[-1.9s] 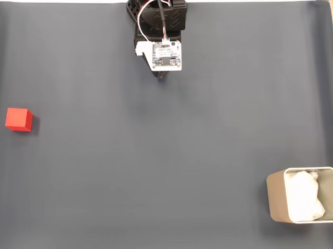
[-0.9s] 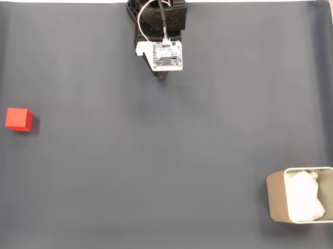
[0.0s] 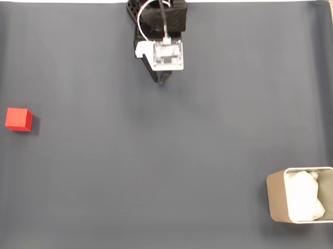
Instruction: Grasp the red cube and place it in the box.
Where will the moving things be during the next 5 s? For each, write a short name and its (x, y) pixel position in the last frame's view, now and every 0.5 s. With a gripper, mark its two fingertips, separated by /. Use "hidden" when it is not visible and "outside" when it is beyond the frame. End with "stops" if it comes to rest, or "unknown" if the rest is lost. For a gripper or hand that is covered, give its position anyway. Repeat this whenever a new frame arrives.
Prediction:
gripper: (157, 82)/(161, 84) (164, 74)/(171, 74) (166, 72)/(174, 73) (153, 78)/(161, 79) (131, 83)/(137, 86) (100, 84)/(105, 88) (60, 91)/(66, 98) (28, 92)/(43, 112) (19, 99)/(39, 124) (11, 102)/(31, 129) (9, 103)/(27, 132)

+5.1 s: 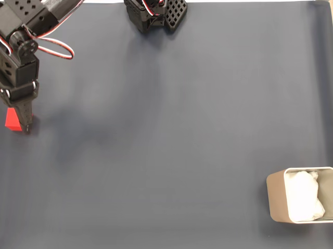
red cube: (19, 119) (19, 119) (19, 119) (19, 119) (19, 119) (19, 121) (19, 123) (20, 129) (20, 136) (20, 142) (22, 145)
gripper: (8, 104)/(27, 132) (9, 106)/(27, 134) (10, 108)/(27, 136) (16, 104)/(33, 130) (24, 101)/(41, 129) (24, 106)/(43, 134) (22, 112)/(44, 142) (19, 118)/(43, 149) (16, 123)/(42, 156) (12, 132)/(38, 165) (16, 134)/(44, 167)

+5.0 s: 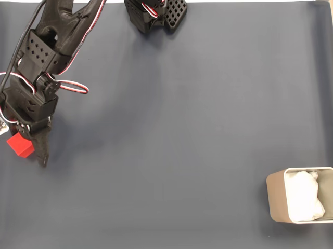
red cube: (22, 145) (24, 146) (26, 148) (37, 155) (83, 187) (187, 185) (241, 185) (283, 185) (317, 186) (324, 188) (323, 189)
gripper: (16, 134)/(44, 167) (18, 138)/(42, 165) (21, 141)/(40, 164) (31, 151)/(48, 168) (71, 186)/(99, 197) (173, 192)/(204, 185) (228, 195)/(257, 182) (270, 197)/(297, 180) (306, 199)/(330, 179) (315, 201)/(332, 181) (313, 202)/(332, 181)

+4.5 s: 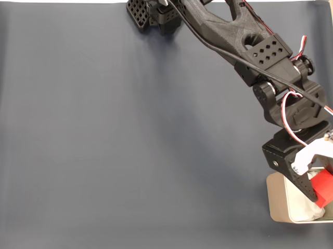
red cube: (324, 188) (323, 189) (321, 190) (316, 190) (305, 191) (297, 191) stops
gripper: (315, 201)/(332, 181) (313, 202)/(332, 181) (311, 202)/(332, 182) (310, 202)/(332, 182) (311, 202)/(332, 179) (312, 202)/(332, 177) (311, 203)/(332, 177) (312, 202)/(332, 177) (256, 200)/(267, 197) (181, 139)/(189, 139) (161, 102)/(168, 104)

